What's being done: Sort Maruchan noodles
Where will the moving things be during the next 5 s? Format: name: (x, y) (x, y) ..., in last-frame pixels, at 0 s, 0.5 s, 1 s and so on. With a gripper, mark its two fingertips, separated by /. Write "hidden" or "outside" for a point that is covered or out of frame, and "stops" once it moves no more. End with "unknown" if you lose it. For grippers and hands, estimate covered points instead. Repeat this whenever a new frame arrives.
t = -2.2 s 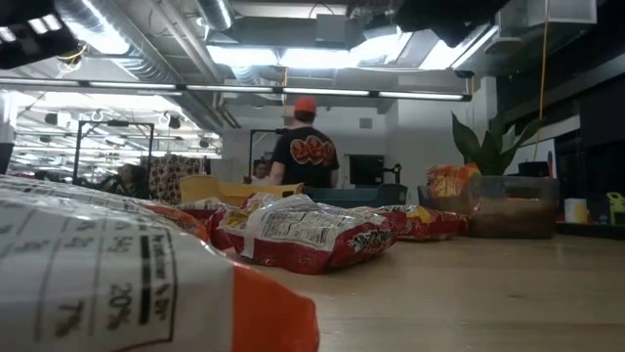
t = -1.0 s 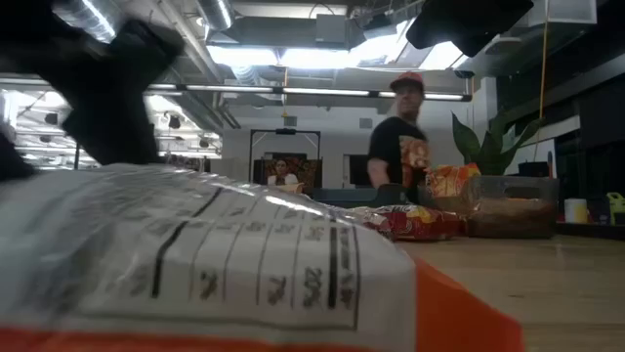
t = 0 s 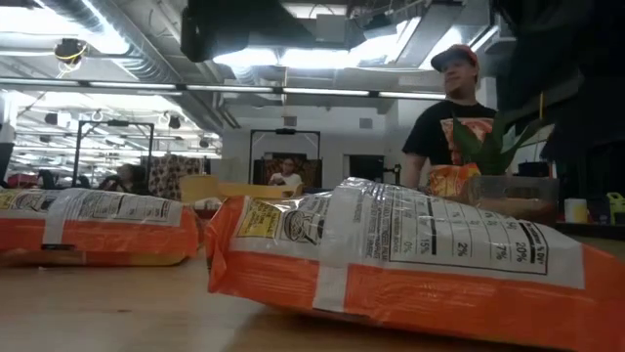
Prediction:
orange chicken ramen packet: (430, 266) (430, 266) (430, 266) (383, 259) (340, 259) (414, 174) (521, 211) (543, 226) (545, 227) (535, 228) (522, 229)
orange chicken ramen packet: (76, 228) (76, 228) (75, 229) (105, 231) (140, 232) (149, 232) stops
robot's left gripper: (311, 36)/outside (301, 96)/(333, 19) (284, 161)/(321, 91) (310, 183)/(349, 115) (335, 158)/(371, 82) outside outside outside (357, 90)/(367, 47) (383, 73)/(391, 30) (381, 81)/(390, 41)
robot's right gripper: (488, 92)/(528, 138) (464, 130)/(543, 207) (425, 183)/(512, 265) (378, 194)/(437, 249) (405, 218)/(408, 221) (417, 134)/(417, 135) (449, 98)/(449, 98) (549, 97)/(571, 108) (584, 109)/(581, 146) outside/(596, 217) (553, 198)/(548, 177)

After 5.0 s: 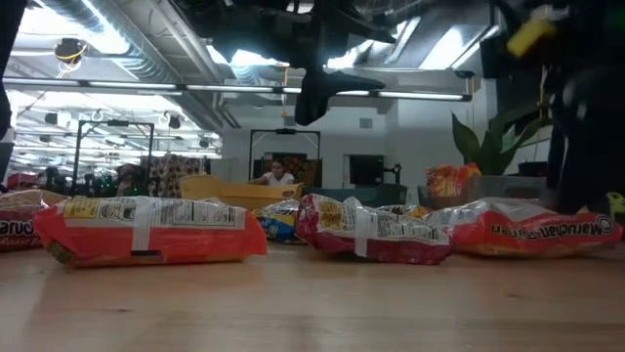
orange chicken ramen packet: (522, 229) (522, 229) (522, 229) (522, 229) (522, 229) (518, 229) (513, 229) (504, 228) (482, 219) (444, 182) (459, 166)
orange chicken ramen packet: (149, 232) (149, 232) (149, 232) (149, 232) (149, 232) (149, 232) (149, 232) (149, 232) (143, 232) (115, 231) (115, 231)
dark red ramen packet with white nutrition label: (374, 230) (374, 230) (374, 230) (374, 230) (374, 230) (373, 230) (373, 230) (360, 230) (331, 231) (306, 232) (306, 232)
blue and yellow ramen packet: (290, 222) (290, 222) (290, 222) (290, 222) (290, 222) (289, 222) (287, 221) (282, 221) (273, 221) hidden hidden
robot's left gripper: (381, 81)/(390, 41) (389, 101)/(400, 61) (432, 134)/(446, 93) (415, 99)/(421, 50) (422, 117)/(429, 69) (420, 189)/(436, 149) (422, 206)/(440, 172) (420, 209)/(437, 175) (420, 202)/(437, 163) (414, 79)/(421, 34) (392, 12)/outside
robot's right gripper: (553, 198)/(548, 177) outside (580, 154)/outside outside/(577, 15) (538, 126)/(598, 170) (541, 173)/(596, 214) (505, 193)/(558, 235) (473, 190)/(511, 226) (491, 203)/(493, 205) (462, 139)/(462, 139) (480, 98)/(480, 98)

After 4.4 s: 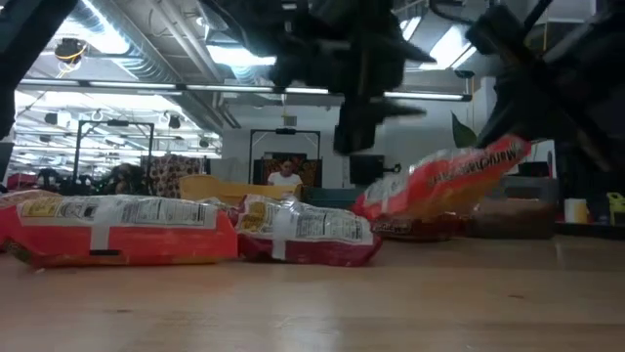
orange chicken ramen packet: (441, 186) (456, 169) (471, 152) (482, 141) (476, 151) (479, 162) (483, 173) (488, 185) (493, 192) (496, 197) (496, 197)
robot's left gripper: (419, 104)/(428, 57) (394, 18)/outside (386, 28)/outside (386, 36)/outside (386, 39)/(391, 1) (387, 42)/(392, 4) (387, 42)/(392, 4) (387, 42)/(392, 4) (384, 39)/(388, 0) (369, 5)/outside outside
robot's right gripper: (460, 148)/(460, 148) (476, 104)/(476, 104) (494, 104)/(494, 104) (481, 109)/(481, 109) (473, 119)/(473, 119) (468, 127)/(468, 127) (469, 142)/(469, 142) (488, 146)/(506, 148) (478, 146)/(491, 146) (490, 182)/(501, 179) (434, 131)/(443, 134)

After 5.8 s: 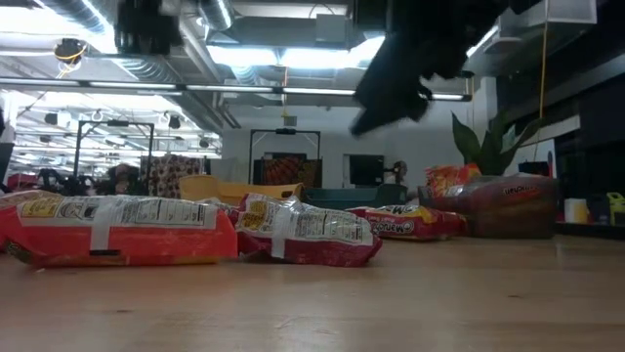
orange chicken ramen packet: (115, 231) (115, 231) (113, 227) (103, 223) (101, 223) (99, 219) (82, 221) (74, 220) (81, 217) (75, 204) (169, 127)
dark red ramen packet with white nutrition label: (306, 232) (306, 232) (306, 232) (303, 232) (296, 232) (289, 233) (276, 232) (264, 231) (257, 229) (266, 224) (277, 231)
robot's left gripper: (181, 46)/(188, 2) (133, 168)/(141, 129) (125, 192)/(131, 154) (132, 225)/(140, 197) (136, 228)/(147, 201) (132, 243)/(144, 219) (135, 243)/(146, 218) (138, 242)/(150, 218) (144, 241)/(158, 216) (163, 202)/(176, 169) (220, 45)/outside
robot's right gripper: (349, 94)/(350, 125) (277, 46)/(313, 114) (203, 97)/(255, 168) (192, 114)/(246, 182) (177, 149)/(225, 208) (164, 147)/(208, 205) (148, 161)/(187, 220) (134, 176)/(183, 236) (143, 171)/(174, 217) (142, 182)/(144, 186) (209, 85)/(209, 85)

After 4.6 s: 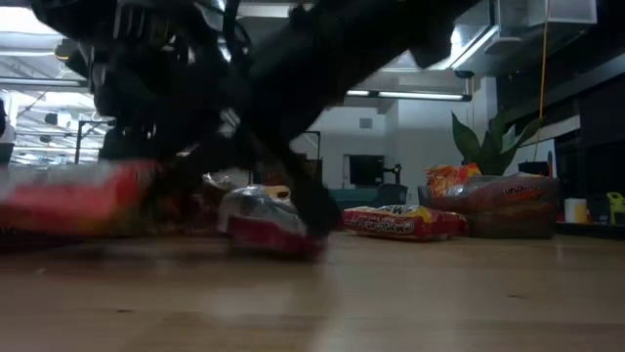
orange chicken ramen packet: (73, 200) (192, 109) (367, 94) (470, 115) (469, 116) (471, 126) (477, 149) (480, 162) (482, 166) (483, 170) (483, 172)
dark red ramen packet with white nutrition label: (269, 223) (279, 233) stops
robot's left gripper: (169, 173)/(182, 133) (236, 24)/outside outside outside outside outside outside outside outside outside outside
robot's right gripper: (138, 162)/(139, 165) (239, 83)/(239, 83) (405, 60)/(405, 60) (485, 112)/(485, 112) (472, 108)/(472, 108) (480, 114)/(480, 114) (481, 139)/(481, 139) (483, 147)/(490, 150) (470, 129)/(498, 138) (507, 128)/(523, 129) (507, 167)/(518, 169)

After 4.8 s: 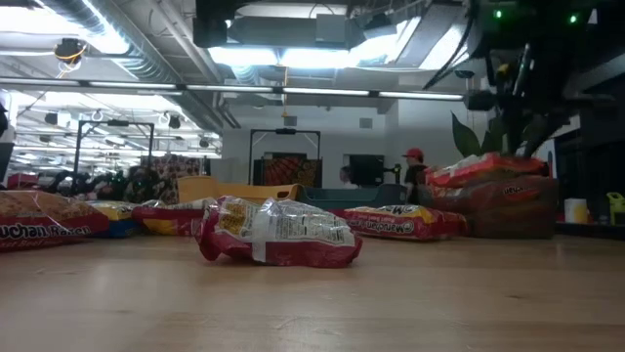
red and yellow beef ramen packet: (406, 223) (406, 223) (406, 223) (406, 223) (406, 223) (410, 224) (419, 227) (424, 228) (430, 229) stops
robot's left gripper: outside outside (251, 5)/outside (295, 48)/(302, 7) (323, 95)/(332, 60) (322, 101)/(331, 68) (319, 97)/(329, 61) (313, 168)/(332, 131) (344, 160)/(351, 147) (346, 182)/(346, 182) (343, 209)/(343, 209)
robot's right gripper: (507, 152)/(518, 153) (493, 144)/(503, 146) (445, 100)/(451, 106) (447, 177)/(440, 171) (429, 203)/(435, 193) (391, 195)/(411, 197) (397, 159)/(424, 185) (452, 134)/(497, 165) (453, 119)/(499, 154) stops

